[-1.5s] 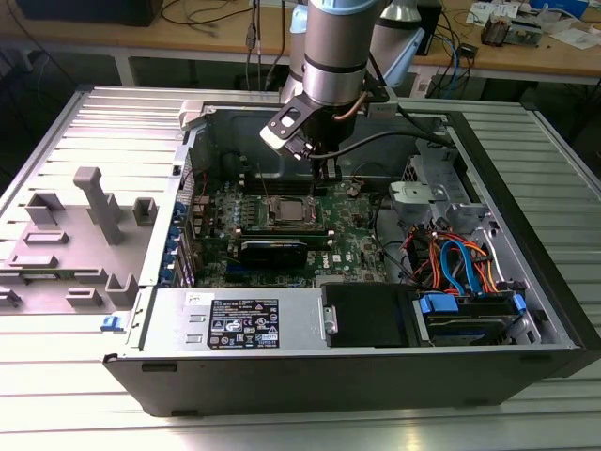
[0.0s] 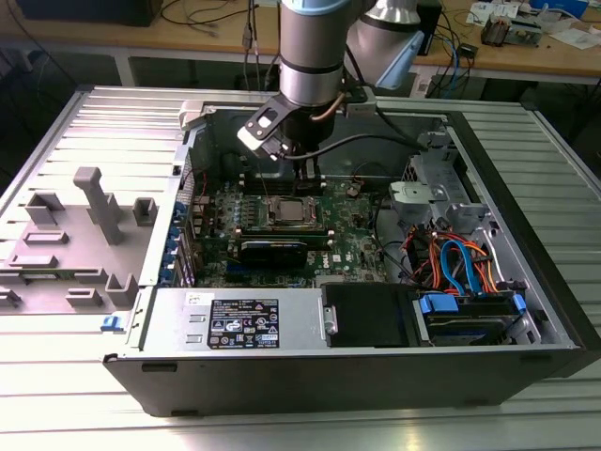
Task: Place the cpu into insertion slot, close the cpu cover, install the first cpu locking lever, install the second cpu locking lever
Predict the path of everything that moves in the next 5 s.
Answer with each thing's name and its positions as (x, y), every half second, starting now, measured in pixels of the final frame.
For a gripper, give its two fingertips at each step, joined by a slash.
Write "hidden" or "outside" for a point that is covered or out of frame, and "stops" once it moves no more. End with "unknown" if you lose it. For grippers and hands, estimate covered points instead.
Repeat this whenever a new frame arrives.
first metal CPU locking lever: (303, 203) (299, 204) (296, 205) (294, 206) (294, 207) (293, 208) (290, 212) stops
gripper: (301, 195)/(301, 195) (293, 196)/(293, 195) (288, 197)/(288, 197) (284, 199)/(284, 199) (284, 199)/(284, 199) (284, 199)/(284, 199) (279, 204)/(279, 204) (278, 209)/(278, 208) (278, 211)/(278, 211) (278, 209)/(278, 209) (283, 209)/(283, 209)

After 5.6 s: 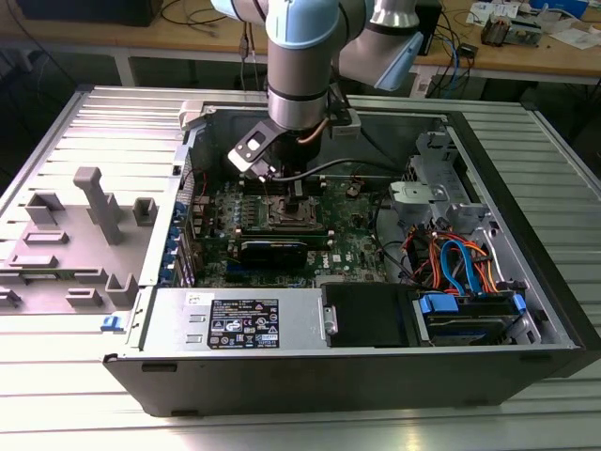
gripper: (291, 210)/(291, 209) (292, 210)/(292, 209) (292, 210)/(292, 209) (293, 210)/(293, 209) (293, 210)/(293, 209) (294, 210)/(294, 209) (294, 210)/(294, 209) (294, 210)/(294, 209) (295, 202)/(295, 202) (295, 196)/(295, 196) (296, 191)/(296, 190)

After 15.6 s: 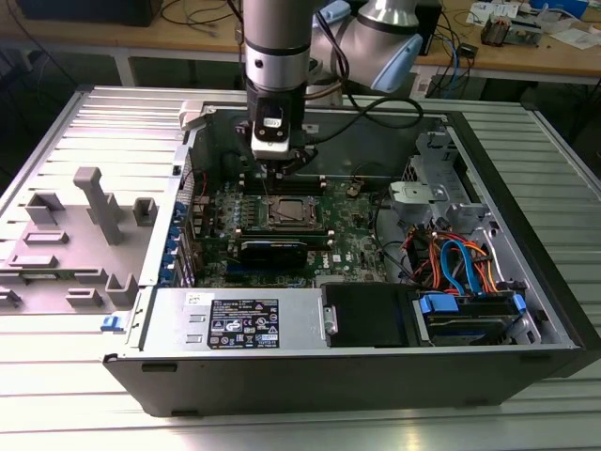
gripper: (276, 186)/(275, 186) (273, 187)/(272, 187) (272, 188)/(272, 188) (262, 188)/(262, 188) (262, 189)/(261, 189) (260, 190)/(259, 190) (256, 191)/(256, 191) (255, 191)/(255, 191) stops

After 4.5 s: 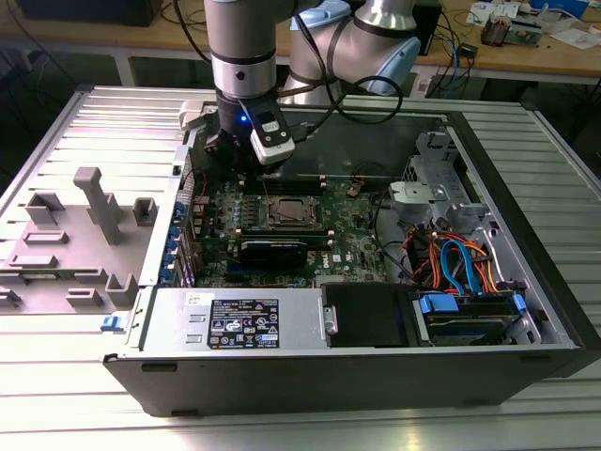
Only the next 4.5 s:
second metal CPU locking lever: (263, 182) (263, 182) (263, 182) (263, 182) (264, 182) (266, 182) (269, 181) (273, 183) (279, 185) (284, 187)
gripper: (254, 190)/(253, 190) (251, 190)/(251, 189) (251, 185)/(250, 185) (251, 182)/(251, 182) (251, 178)/(250, 178) (251, 177)/(251, 177) (254, 177)/(254, 177) (268, 177)/(267, 177) (273, 180)/(273, 180) (274, 182)/(274, 182)

